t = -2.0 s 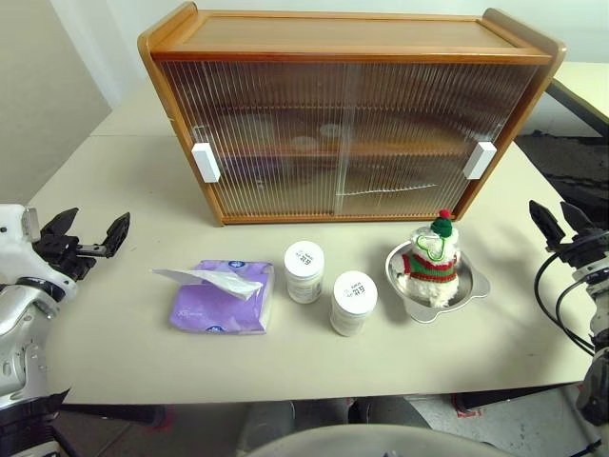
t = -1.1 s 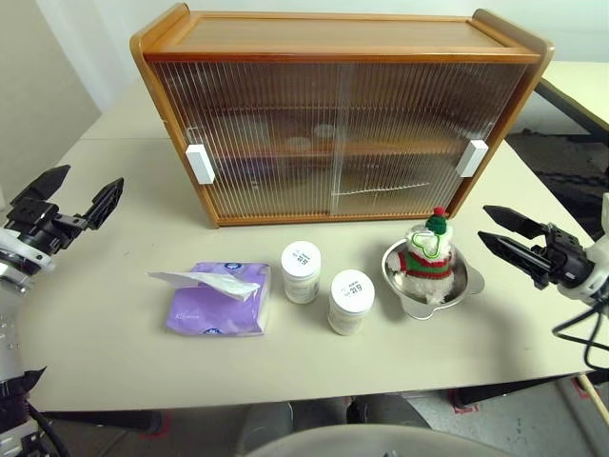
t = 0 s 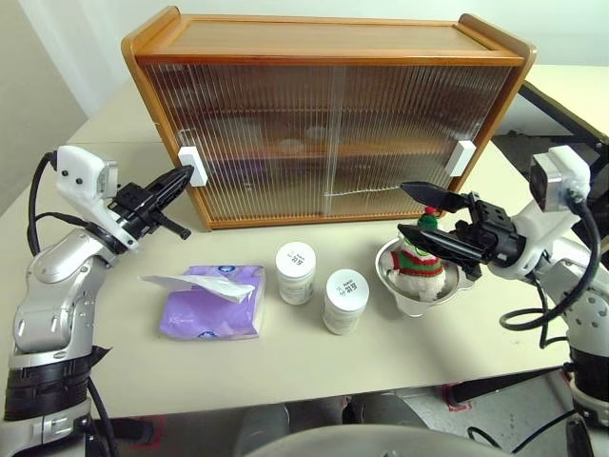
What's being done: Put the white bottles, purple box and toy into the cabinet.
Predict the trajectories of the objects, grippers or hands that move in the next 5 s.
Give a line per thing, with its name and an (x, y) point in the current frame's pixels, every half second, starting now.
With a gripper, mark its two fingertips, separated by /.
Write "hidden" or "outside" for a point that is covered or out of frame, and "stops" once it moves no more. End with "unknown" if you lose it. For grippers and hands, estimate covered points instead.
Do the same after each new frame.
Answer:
ribbed glass sliding door: (259, 144) (259, 144) (263, 144) (306, 142) (331, 142) (332, 142) (333, 142) (347, 142) (363, 141) stops
left gripper: (188, 166)/(193, 169) (171, 166)/(176, 169) (182, 158)/(186, 162) (241, 165)/(245, 169) (281, 169)/(284, 173) (271, 165)/(274, 169) (262, 162)/(265, 165) (257, 153)/(263, 160) (243, 142)/(255, 154) (133, 260)/(168, 273) (183, 289)/(204, 303)
right gripper: (397, 226)/(400, 184) (385, 225)/(388, 184) (383, 228)/(385, 185) (379, 233)/(382, 190) (378, 237)/(382, 194) (377, 239)/(382, 196) (376, 241)/(382, 198) (375, 239)/(381, 196) (376, 235)/(382, 193) (383, 230)/(388, 189) (388, 247)/(391, 198)

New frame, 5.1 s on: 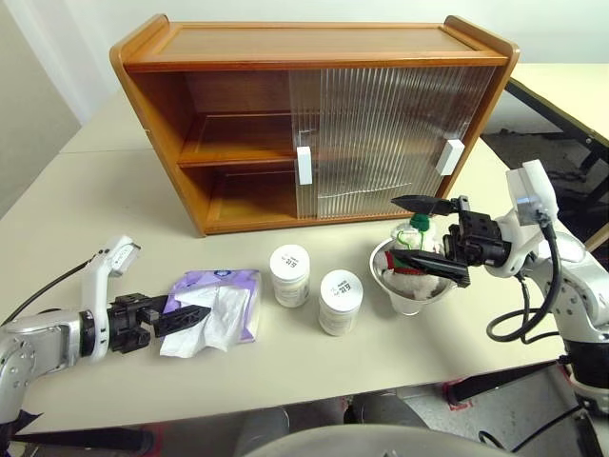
ribbed glass sliding door: (366, 141) (369, 142) (373, 142) (377, 142) (383, 142) (384, 143) (380, 143) (382, 142) (383, 142) (380, 142) (378, 143)
ribbed glass sliding door: (395, 142) (399, 142) (402, 142) (406, 143) (413, 143) (414, 143) (410, 143) (411, 143) (413, 143) (410, 143) (407, 143)
purple tissue pack: (210, 308) (210, 281) (224, 205) (250, 148) (256, 112) (255, 114) (253, 119) (254, 117) (255, 116) (248, 114) (246, 115)
white bottle: (290, 276) (293, 275) (296, 274) (299, 274) (304, 273) (304, 275) stops
white bottle: (340, 303) (343, 302) (345, 302) (348, 302) stops
left gripper: (193, 295)/(211, 309) (193, 269)/(207, 282) (205, 198)/(215, 206) (226, 144)/(233, 147) (227, 105)/(235, 108) (218, 106)/(240, 107) (215, 120)/(250, 122) (233, 121)/(254, 123) (251, 122)/(258, 124) (234, 135)/(245, 142) (247, 203)/(262, 230)
right gripper: (389, 250)/(391, 200) (385, 253)/(387, 203) (383, 255)/(385, 204) (382, 256)/(384, 205) (380, 255)/(383, 206) (380, 256)/(383, 207) (380, 258)/(382, 208) (375, 258)/(378, 208) (370, 257)/(374, 208) (380, 255)/(384, 208) (387, 261)/(391, 214)

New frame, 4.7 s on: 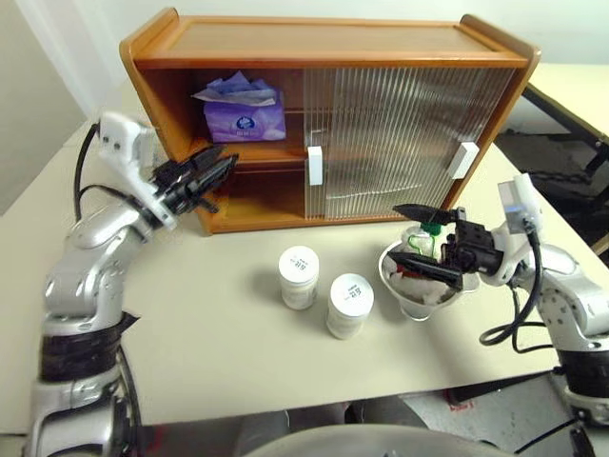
white bottle: (299, 277) (300, 275) (301, 275) (290, 261) (247, 189) (257, 189) (267, 189) (271, 187) stops
left gripper: (224, 146)/(238, 155) (262, 242)/(278, 281) (301, 257)/(314, 301) (290, 249)/(310, 282) (234, 189)/(268, 198) (244, 189)/(278, 198) (253, 189)/(287, 198) (247, 191)/(290, 201) (237, 195)/(280, 206) (241, 191)/(259, 196) (244, 185)/(250, 185)
right gripper: (387, 253)/(392, 208) (387, 267)/(390, 218) (386, 267)/(388, 218) (384, 264)/(388, 215) stops

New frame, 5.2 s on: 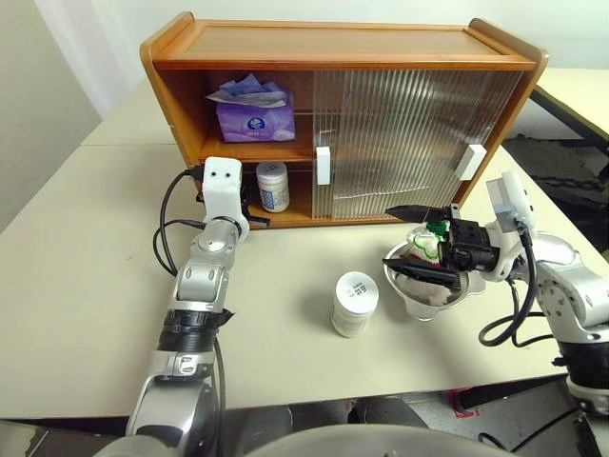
white bottle: (274, 187) (279, 184) (298, 182) stops
white bottle: (355, 305) (357, 299) (354, 301) (354, 304) (352, 306) (354, 306) (354, 305) (355, 305) (355, 305) (305, 249) (264, 205)
left gripper: (245, 182)/(250, 183) (257, 178)/(263, 179) (277, 176)/(282, 178) (275, 183)/(282, 186) (266, 202)/(280, 211) (292, 237)/(315, 270) (318, 275)/(327, 321) (341, 284)/(347, 330) (359, 290)/(361, 336) (301, 241)/(318, 270) (253, 201)/(283, 217)
right gripper: (382, 260)/(384, 210) (377, 261)/(381, 211) (376, 262)/(379, 212) (377, 263)/(380, 213) (381, 263)/(384, 214) (391, 255)/(395, 209) (397, 253)/(400, 206) (398, 255)/(401, 209) (399, 256)/(402, 210) (392, 250)/(399, 208) (385, 245)/(397, 205)

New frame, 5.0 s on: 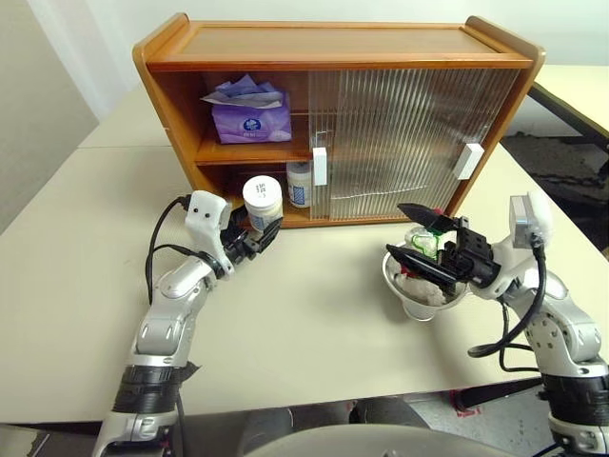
white bottle: (264, 205) (265, 191) (268, 186) (272, 183) (271, 183) (271, 183) (270, 183) (270, 183) (268, 184) (267, 184) (261, 185)
left gripper: (253, 201)/(283, 217) (252, 191)/(284, 202) (253, 186)/(285, 194) (256, 181)/(287, 188) (253, 189)/(289, 198) (250, 198)/(291, 211) (284, 200)/(315, 216) (347, 191)/(359, 206) (352, 180)/(357, 186) (331, 166)/(335, 169) (319, 161)/(323, 165)
right gripper: (385, 245)/(397, 205) (366, 246)/(379, 203) (361, 252)/(375, 208) (363, 262)/(375, 216) (368, 258)/(380, 215) (376, 253)/(387, 212) (381, 258)/(391, 216) (379, 254)/(393, 212) (374, 253)/(387, 211) (371, 253)/(384, 210) (371, 264)/(382, 218)

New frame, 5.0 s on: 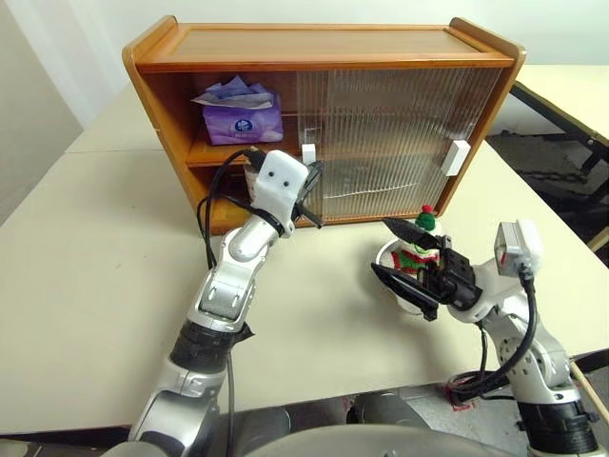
ribbed glass sliding door: (371, 143) (339, 144) (310, 145) (261, 147) (257, 147) (263, 146) (265, 146) (261, 148) stops
ribbed glass sliding door: (402, 143) (395, 141) (392, 141) (394, 141) (400, 141) (406, 142) (410, 142) (404, 141) (404, 141) (398, 141) (380, 143)
left gripper: (319, 161)/(323, 165) (287, 161)/(291, 164) (259, 161)/(263, 164) (213, 163)/(218, 165) (209, 164)/(226, 167) (216, 204)/(254, 234) (221, 232)/(249, 271) (225, 235)/(253, 276) (229, 240)/(256, 282) stops
right gripper: (371, 264)/(382, 218) (369, 270)/(381, 220) (360, 245)/(374, 197) (360, 248)/(369, 201) (364, 262)/(371, 212) (419, 211)/(435, 183) (515, 162)/(520, 160) (494, 168)/(498, 165) (477, 177)/(480, 174) (463, 161)/(467, 158) (447, 153)/(451, 150)

